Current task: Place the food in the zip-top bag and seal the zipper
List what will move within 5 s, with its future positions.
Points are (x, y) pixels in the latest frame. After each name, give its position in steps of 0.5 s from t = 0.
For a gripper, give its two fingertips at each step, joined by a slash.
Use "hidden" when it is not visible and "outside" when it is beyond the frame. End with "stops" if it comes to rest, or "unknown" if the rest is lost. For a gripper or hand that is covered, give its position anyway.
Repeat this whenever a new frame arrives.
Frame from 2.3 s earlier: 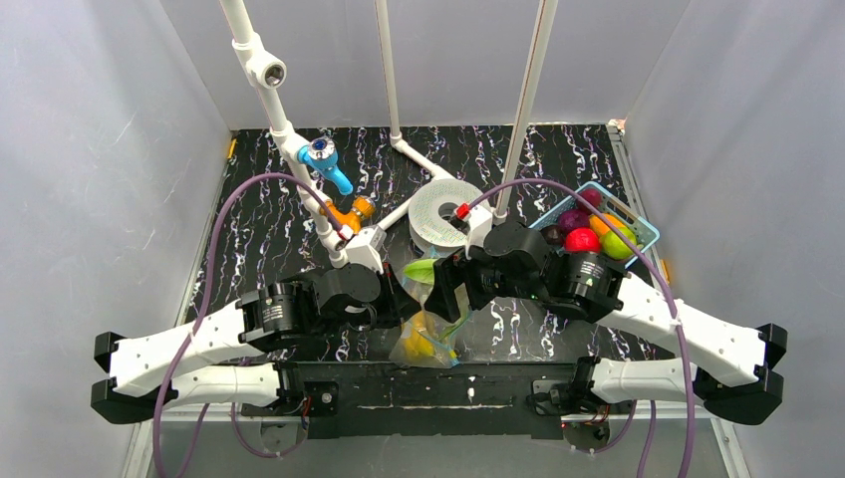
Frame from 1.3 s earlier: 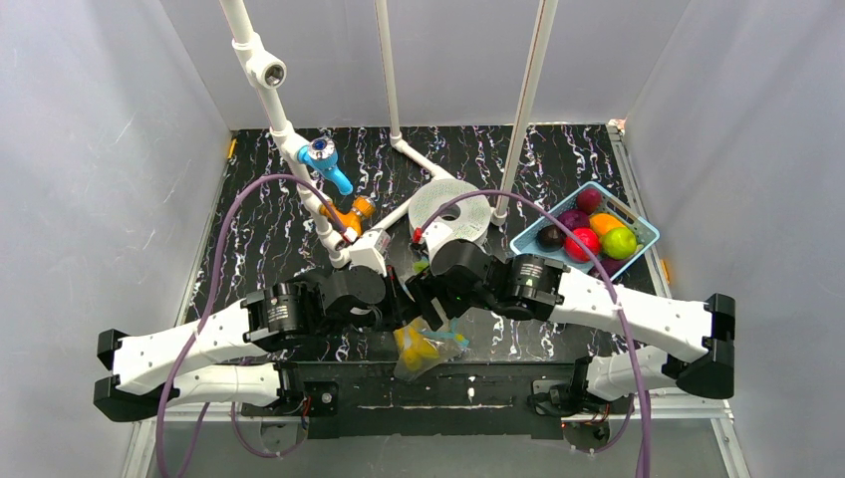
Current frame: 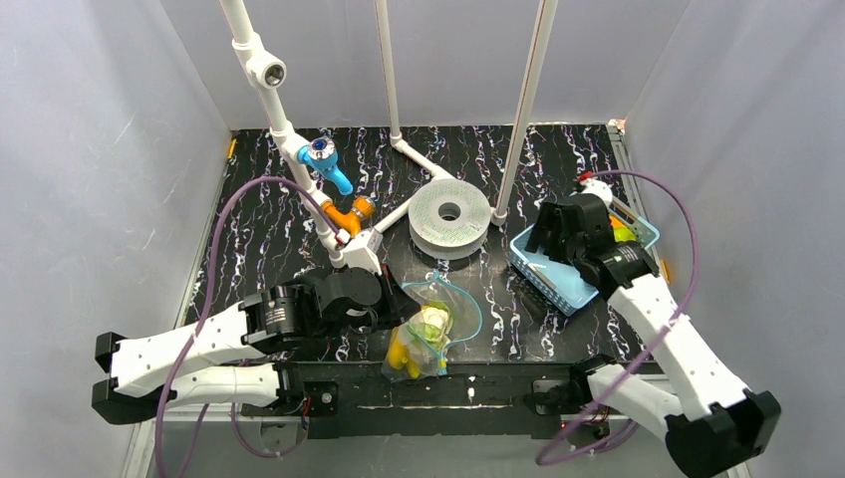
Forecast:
red round fruit: hidden (581, 243) (581, 243) (581, 245) (576, 238) (551, 228) (498, 238) (455, 271) (431, 294) (449, 308) (446, 308)
robot's right gripper: (531, 238)/(569, 249) (576, 230)/(600, 261) (569, 239)/(593, 267) (572, 237)/(595, 259) (569, 230)/(589, 249) (532, 211)/(555, 225) (460, 288)/(471, 272) (430, 313)/(446, 293) (420, 310)/(445, 286) (448, 286)/(478, 268) (464, 295)/(469, 293)

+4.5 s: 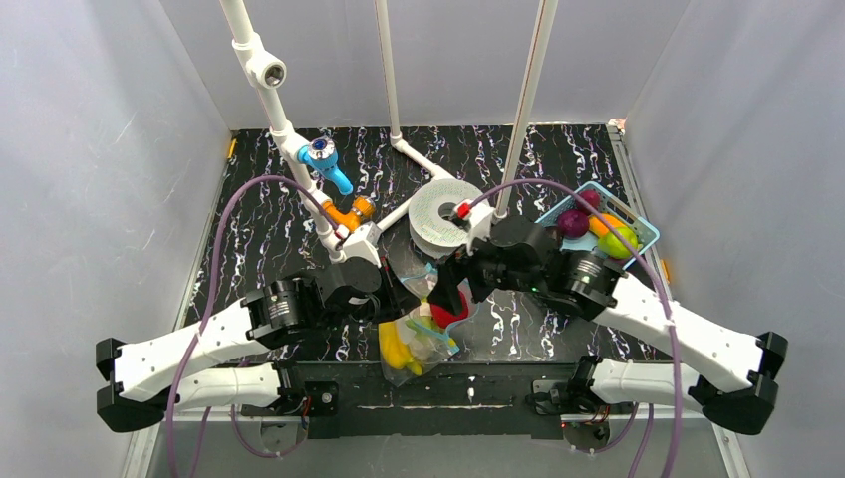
clear zip-top bag: (422, 327) (424, 326) (430, 313) (430, 302) (417, 313) (412, 313) (415, 312) (419, 312) stops
red round fruit: (449, 308) (446, 308) (434, 307) (420, 293) (423, 295) (419, 293) (420, 292) (426, 292) (436, 294) (442, 296) (437, 290)
dark brown round fruit: (549, 238) (549, 238) hidden (549, 238) hidden (549, 238) (549, 238) (548, 237) (546, 235) (550, 234) (521, 227)
yellow bananas: (396, 347) (396, 347) (418, 348) (430, 332) (409, 346) stops
robot's left gripper: (419, 300)/(419, 300) (416, 301)/(416, 301) (418, 300)/(418, 300) (416, 306)/(416, 306) (404, 301)/(404, 301) (402, 301)/(402, 301) (408, 304)/(408, 304) (414, 302)/(414, 302) (418, 304)/(418, 304) (417, 312)/(417, 312) (417, 305)/(417, 305)
robot's right gripper: (429, 296)/(457, 272) (461, 291)/(475, 287) (460, 287)/(460, 287) (442, 276)/(442, 276) (433, 275)/(450, 262) (526, 215)/(557, 218) (552, 222)/(576, 244) (539, 226)/(563, 249) (546, 226)/(561, 243) (542, 227)/(554, 239) (554, 223)/(569, 234)

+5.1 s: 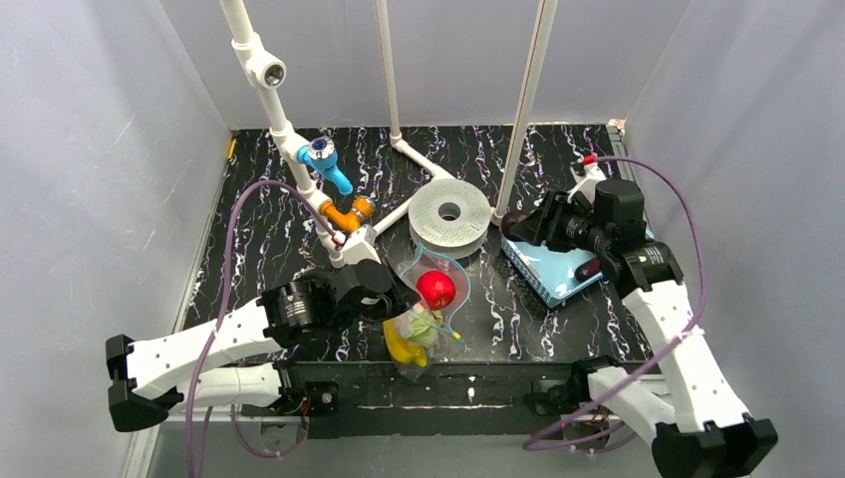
dark brown round fruit: (515, 226) (459, 265) (429, 283) (420, 288) (411, 298) (408, 298) (411, 297) (409, 286) (400, 282) stops
yellow bananas: (403, 345) (402, 345) (401, 345) (402, 345) (403, 345) (402, 344) (401, 342) (398, 331) stops
robot's left gripper: (419, 296)/(419, 296) (415, 296)/(415, 296) (415, 296)/(415, 296) (415, 296)/(415, 296) (408, 295)/(408, 295) (404, 295)/(404, 295) (408, 293)/(408, 293) (404, 274)/(404, 274) (398, 290)/(398, 290) stops
robot's right gripper: (514, 228)/(530, 231) (450, 286)/(462, 277) (425, 284)/(440, 276) (416, 281)/(441, 268) (430, 269)/(454, 256) (517, 202)/(556, 207) (547, 200)/(579, 219) (535, 205)/(566, 220) (560, 198)/(589, 219) (578, 192)/(605, 213) (583, 195)/(598, 206)

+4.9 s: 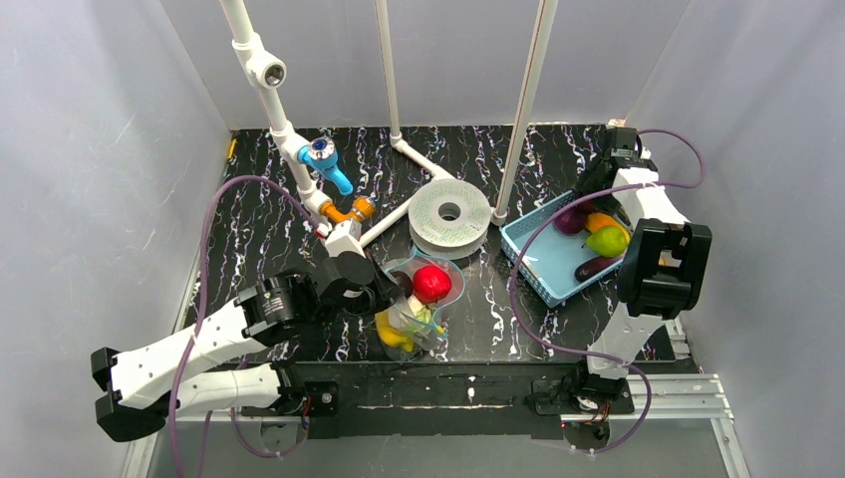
magenta sweet potato: (588, 198) (588, 198) (566, 225) (528, 256) (459, 287) (442, 297) (440, 301) (429, 307) stops
robot's right gripper: (580, 194)/(601, 209) (583, 194)/(598, 205) (567, 216)/(582, 227) (521, 261)/(533, 266) (471, 290)/(476, 282) (447, 303)/(463, 296) (438, 312)/(455, 301) (418, 306)/(445, 285) (430, 291)/(453, 274) (465, 298)/(471, 294) (429, 256)/(429, 256)

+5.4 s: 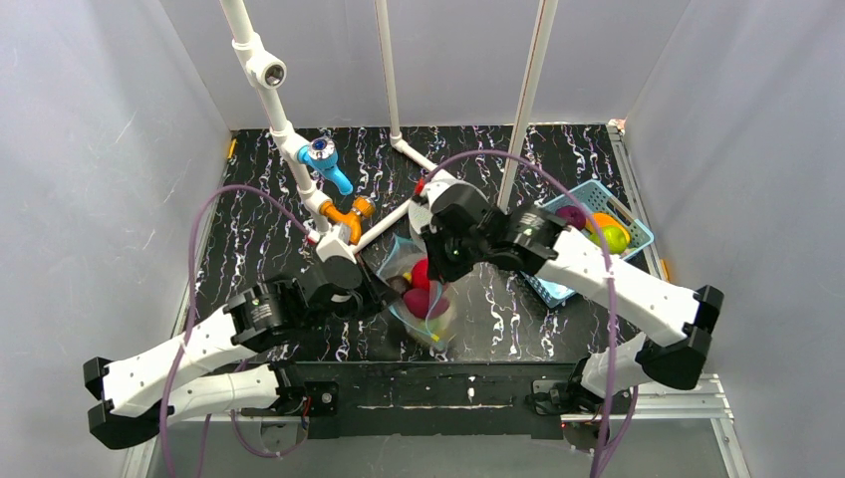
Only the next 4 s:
red round fruit: (426, 275) (416, 265) (412, 274) (412, 275) (414, 274) (415, 273) (411, 276) (400, 282) (395, 285)
dark brown round fruit: (399, 285) (390, 278) (387, 288) (387, 289) (390, 288) (391, 288) (388, 289) (384, 305) (382, 312)
robot's left gripper: (399, 294)/(399, 294) (396, 286)/(396, 286) (392, 301)/(392, 301) (392, 300)/(392, 300) (393, 300)/(393, 300) (395, 297)/(395, 297) (394, 296)/(394, 296) (385, 300)/(394, 294) (383, 286)/(406, 311)
robot's right gripper: (429, 275)/(429, 275) (421, 268)/(422, 267) (418, 281)/(433, 273) (481, 222)/(513, 216) (493, 251)/(525, 253) (436, 320)/(455, 290) (412, 335)/(432, 304) (426, 304)/(427, 302) (421, 305)/(422, 302)

